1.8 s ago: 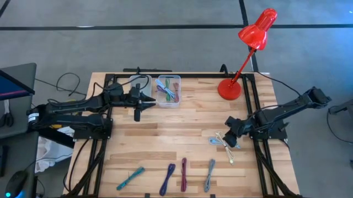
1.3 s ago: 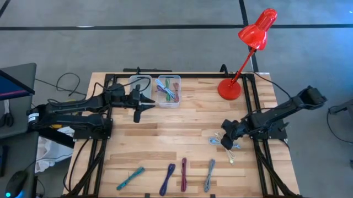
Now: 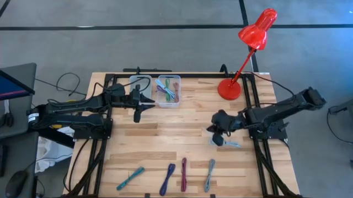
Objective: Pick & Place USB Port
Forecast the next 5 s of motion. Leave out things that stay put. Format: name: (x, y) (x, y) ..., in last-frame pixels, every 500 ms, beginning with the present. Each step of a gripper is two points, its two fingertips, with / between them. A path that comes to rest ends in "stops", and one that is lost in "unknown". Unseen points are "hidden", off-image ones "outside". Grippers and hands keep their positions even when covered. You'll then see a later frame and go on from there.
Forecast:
white coiled USB cable: (213, 134) (196, 114) (182, 99) (172, 92) (168, 90) (166, 90) (164, 92) stops
robot's left gripper: (155, 102)/(155, 106) (155, 102)/(155, 106) (154, 103)/(155, 106) (154, 103)/(155, 106) (154, 103)/(154, 106) (154, 103)/(154, 106) (154, 103)/(154, 106) (146, 105)/(146, 108) (141, 112)/(141, 114) stops
robot's right gripper: (206, 130)/(206, 130) (193, 109)/(193, 109) (181, 96)/(181, 96) (166, 83)/(166, 83) (163, 84)/(163, 84) (163, 81)/(164, 80) (164, 86)/(165, 84) (176, 96)/(176, 94) (196, 115)/(195, 113) (216, 129)/(216, 127) (229, 126)/(230, 124)

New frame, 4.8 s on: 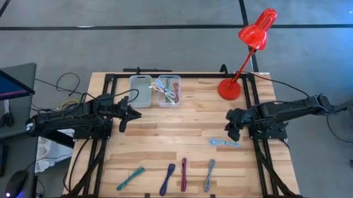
robot's right gripper: (224, 129)/(225, 127) (226, 125)/(226, 123) (225, 143)/(225, 141) (226, 148)/(227, 146) (224, 148)/(224, 145) (223, 145)/(224, 143) (223, 145)/(224, 142) (222, 141)/(223, 139) (222, 145)/(223, 141) (221, 145)/(222, 139) (220, 141)/(221, 138)

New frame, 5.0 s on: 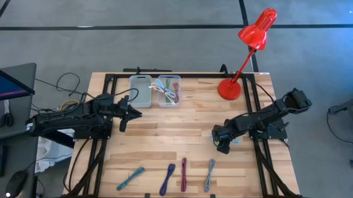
light blue coiled USB cable: (223, 140) (221, 140) (205, 128) (185, 107) (173, 98) (167, 90) stops
robot's left gripper: (142, 114)/(142, 116) (142, 114)/(142, 116) (142, 114)/(142, 116) (142, 114)/(142, 116) (142, 114)/(142, 116) (142, 114)/(142, 116) (142, 114)/(142, 116) (142, 114)/(142, 116) (142, 114)/(142, 116) (142, 114)/(142, 116) (143, 121)/(143, 123)
robot's right gripper: (220, 141)/(221, 138) (217, 139)/(217, 139) (200, 129)/(200, 129) (182, 105)/(182, 105) (168, 96)/(168, 96) (166, 87)/(166, 87) (165, 88)/(166, 87) (164, 93)/(165, 90) (160, 99)/(160, 97) (180, 121)/(179, 117) (193, 128)/(193, 124)

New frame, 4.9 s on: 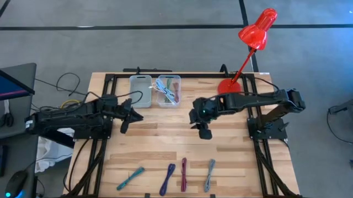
robot's left gripper: (143, 118)/(143, 120) (140, 138)/(139, 139) (142, 139)/(141, 141) (139, 142)/(139, 144) (138, 143)/(138, 143) (140, 139)/(140, 140) (141, 136)/(141, 136) (141, 136)/(141, 138) (137, 145)/(137, 147) (135, 149)/(136, 152) (139, 164)/(140, 167)
robot's right gripper: (191, 128)/(190, 124) (200, 120)/(200, 116) (196, 117)/(197, 113) (196, 113)/(197, 109) (198, 111)/(199, 107) (206, 111)/(207, 109) (216, 110)/(216, 108) stops

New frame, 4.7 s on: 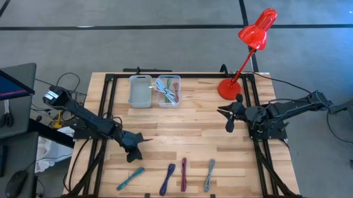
teal coiled USB cable: (131, 178) (131, 178) (131, 179) (131, 179) (139, 171) (145, 153) (146, 132) (144, 108) (139, 91) (138, 88) (144, 90)
robot's left gripper: (141, 156)/(141, 159) (138, 164)/(139, 168) (139, 166)/(140, 169) (138, 169)/(139, 170) (147, 163)/(147, 163) (151, 149)/(151, 149) (146, 128)/(146, 128) (144, 102)/(144, 102) (135, 82)/(135, 82) (137, 82)/(137, 82) (138, 79)/(140, 80)

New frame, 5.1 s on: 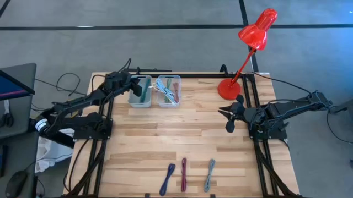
robot's left gripper: (138, 79)/(140, 80) (149, 92)/(149, 92) (156, 110)/(156, 110) (156, 128)/(156, 128) (158, 139)/(158, 140) (162, 147)/(162, 150) (162, 150)/(161, 154) (169, 156)/(168, 160) (169, 161)/(168, 165) stops

